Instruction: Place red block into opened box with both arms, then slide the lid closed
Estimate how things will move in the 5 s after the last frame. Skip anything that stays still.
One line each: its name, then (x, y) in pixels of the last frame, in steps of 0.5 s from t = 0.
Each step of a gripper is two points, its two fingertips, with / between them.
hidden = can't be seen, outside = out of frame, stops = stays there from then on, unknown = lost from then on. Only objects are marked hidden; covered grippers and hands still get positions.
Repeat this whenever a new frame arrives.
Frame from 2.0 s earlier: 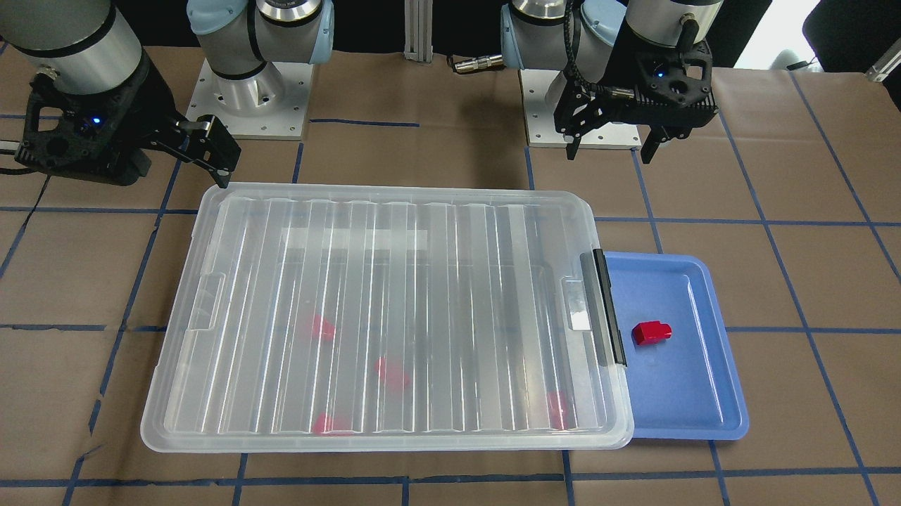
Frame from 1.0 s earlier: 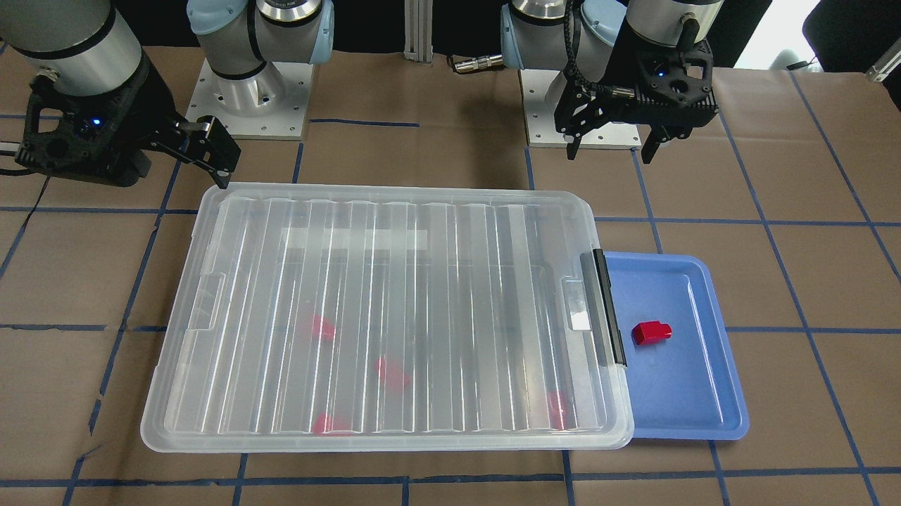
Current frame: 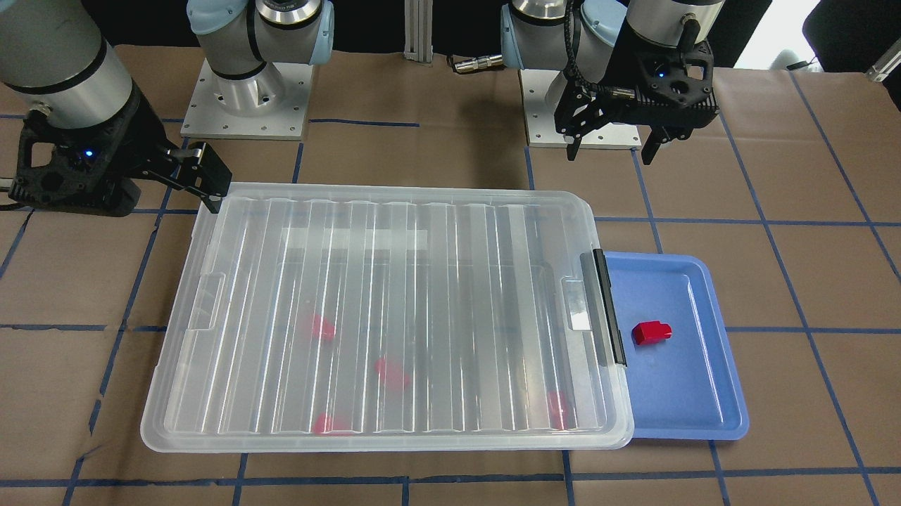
clear plastic lid: (391, 313) (391, 313) (391, 313) (391, 313) (354, 312) (314, 311) (280, 311) (265, 311) stops
robot's left gripper: (641, 160)/(572, 156) (641, 160)/(572, 156) (641, 160)/(573, 156) (641, 160)/(573, 156) (641, 161)/(573, 156) (641, 163)/(573, 157) (661, 181)/(594, 158) (721, 207)/(664, 166) (735, 253)/(700, 200) (716, 311)/(695, 256) (683, 347)/(669, 296)
robot's right gripper: (214, 204)/(139, 196) (180, 230)/(106, 226) (196, 262)/(130, 259) (204, 266)/(141, 264) (182, 267)/(117, 268) (137, 267)/(70, 267) (81, 262)/(10, 261) (27, 251)/outside (1, 236)/outside (35, 204)/outside (151, 186)/(80, 168)

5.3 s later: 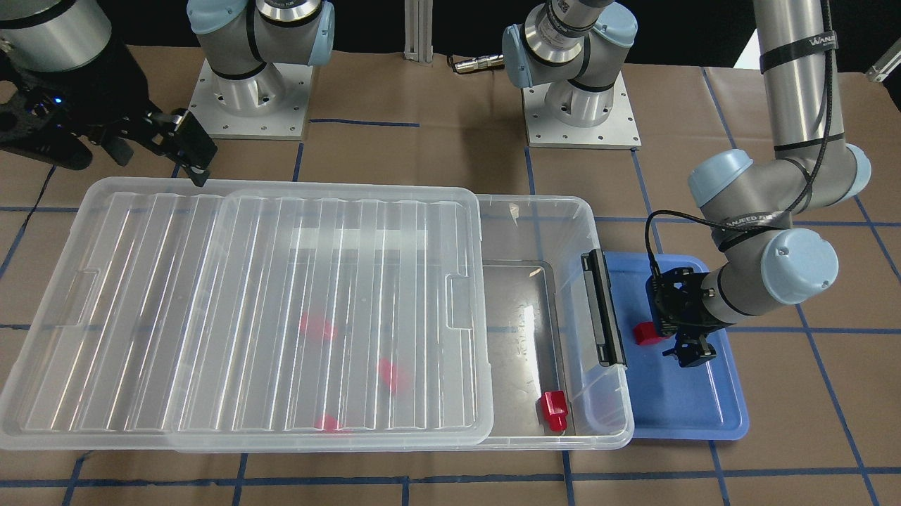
red block: (650, 333) (651, 331) (652, 329) (624, 311) (596, 292) (567, 295) (537, 315) (522, 324) stops
robot's left gripper: (665, 350)/(654, 301) (652, 343)/(642, 301) (656, 334)/(651, 316) (678, 312)/(672, 292) (632, 293)/(625, 271) (558, 306)/(554, 284) (534, 323)/(531, 303) (524, 331)/(522, 312) (520, 331)/(518, 311) (530, 338)/(523, 288) (561, 278)/(548, 219)
robot's right gripper: (199, 178)/(129, 159) (228, 169)/(159, 152) (230, 172)/(161, 155) (230, 173)/(161, 156) (231, 173)/(162, 156) (230, 173)/(161, 156) (230, 173)/(161, 156) (230, 173)/(161, 156) (230, 173)/(161, 156) (229, 173)/(160, 156) (205, 171)/(135, 152)

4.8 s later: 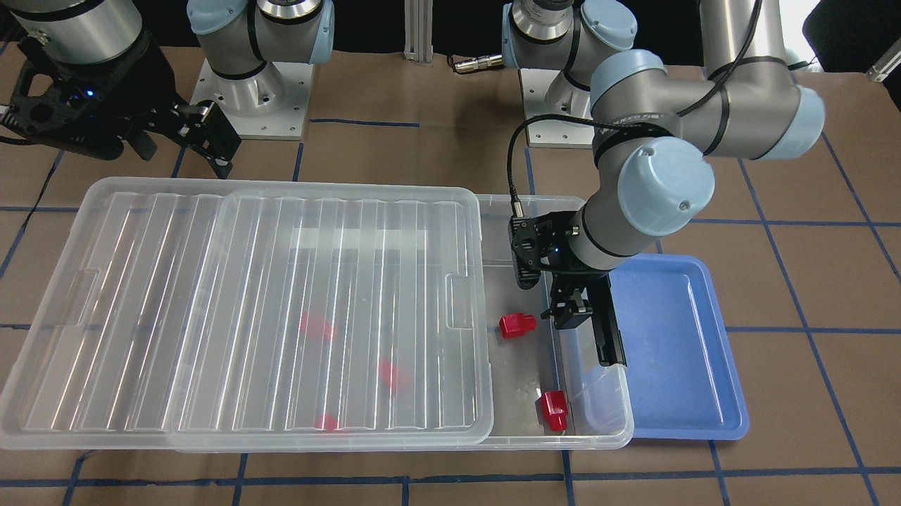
clear plastic lid: (263, 311) (263, 311) (263, 311) (263, 311) (263, 311) (267, 311) (282, 312) (304, 311) (332, 310) (360, 309) (382, 310)
robot's left gripper: (544, 313)/(535, 258) (582, 242)/(562, 182) (629, 213)/(575, 167) (648, 201)/(575, 186) (649, 197)/(577, 193) stops
robot's right gripper: (223, 172)/(154, 155) (162, 172)/(88, 154) (48, 182)/outside (10, 229)/outside (35, 246)/outside (55, 252)/outside (74, 257)/(12, 255) (96, 258)/(34, 257) (127, 254)/(65, 252) (157, 251)/(96, 250) (180, 251)/(118, 251)

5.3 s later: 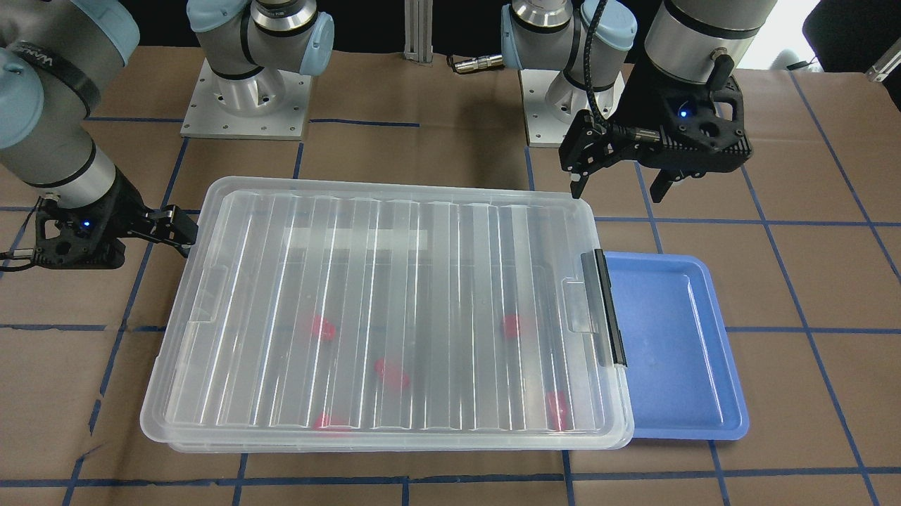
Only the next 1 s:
robot's right gripper: (187, 252)/(125, 252) (170, 252)/(103, 251) (185, 230)/(116, 217)

